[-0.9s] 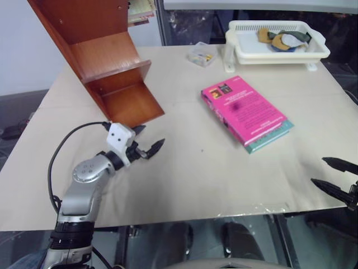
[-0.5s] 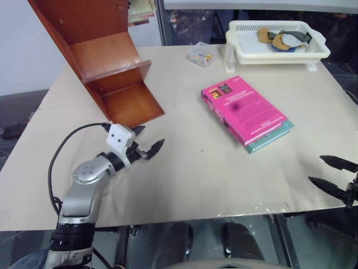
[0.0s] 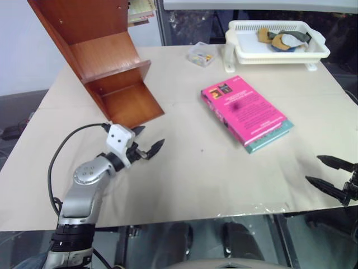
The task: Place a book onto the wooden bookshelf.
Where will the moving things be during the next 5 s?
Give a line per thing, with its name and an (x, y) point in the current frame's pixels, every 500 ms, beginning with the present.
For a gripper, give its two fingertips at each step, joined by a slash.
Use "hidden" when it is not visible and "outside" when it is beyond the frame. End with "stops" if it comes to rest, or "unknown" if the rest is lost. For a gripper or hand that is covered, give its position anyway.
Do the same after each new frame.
pink book: (243, 110) (243, 110) (243, 110) (244, 110) (247, 109) (246, 105) (250, 79) (239, 55) (224, 39) (207, 28) (191, 27)
left gripper: (145, 126)/(165, 139) (161, 124)/(179, 134) (200, 118)/(215, 115) (219, 118)/(229, 109) (229, 117)/(234, 107) (228, 113)/(231, 106) (226, 90)/(232, 92) (221, 57)/(225, 66) (209, 34)/(213, 48) (192, 23)/(197, 38) (178, 20)/(183, 36)
right gripper: (317, 156)/(305, 177) (315, 153)/(304, 173) (314, 143)/(301, 165) (316, 144)/(302, 166) (320, 147)/(305, 170) (322, 145)/(306, 169) (316, 139)/(302, 163) (306, 133)/(293, 156) (298, 131)/(287, 153) (295, 130)/(284, 152) (292, 130)/(281, 152)

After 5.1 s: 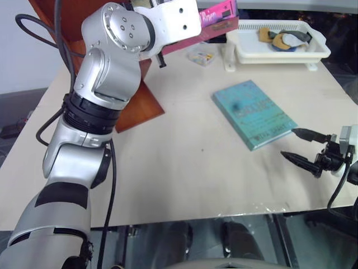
pink book: (189, 28) (169, 22) (135, 39) (121, 40) (118, 48) (116, 52) (115, 52) (114, 54) (117, 55) (123, 57) (123, 57)
left gripper: (176, 20)/(181, 37) (158, 11)/(164, 28) (126, 25)/(131, 43) (111, 26)/(116, 44) (105, 36)/(112, 53) (102, 42)/(109, 57) (101, 43)/(108, 58) (97, 43)/(106, 60) (88, 41)/(103, 64) (80, 45)/(100, 73) (77, 52)/(100, 82)
right gripper: (291, 130)/(280, 152) (289, 120)/(278, 143) (290, 100)/(286, 120) (280, 96)/(279, 116) (274, 90)/(273, 108) (275, 88)/(275, 105) (276, 87)/(276, 104) (276, 88)/(276, 106) stops

